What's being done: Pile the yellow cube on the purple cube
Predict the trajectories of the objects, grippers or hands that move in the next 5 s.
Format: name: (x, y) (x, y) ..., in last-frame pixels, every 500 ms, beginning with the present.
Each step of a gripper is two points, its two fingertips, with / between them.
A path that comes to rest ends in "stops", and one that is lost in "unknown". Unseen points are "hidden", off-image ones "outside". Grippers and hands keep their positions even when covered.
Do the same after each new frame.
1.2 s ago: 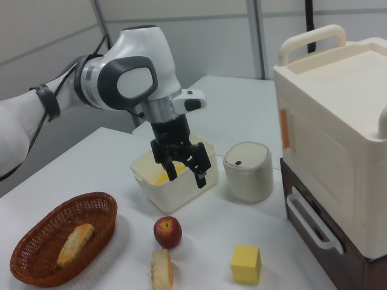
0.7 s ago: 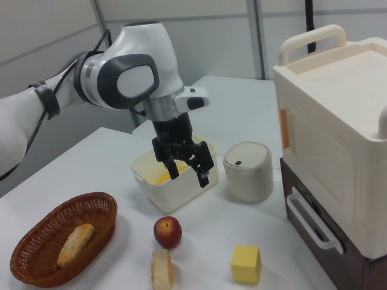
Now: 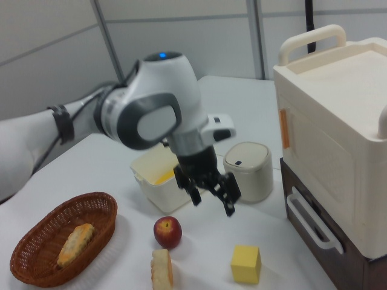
yellow cube: (246, 264) (247, 263) (249, 262) (237, 251) (217, 245) (212, 275) hidden hidden hidden hidden hidden
gripper: (230, 214)/(200, 204) (249, 246)/(218, 237) (264, 266)/(233, 259) (255, 250)/(236, 246) (223, 245)/(201, 239) (225, 280)/(200, 271) outside outside outside outside (214, 237)/(177, 230)

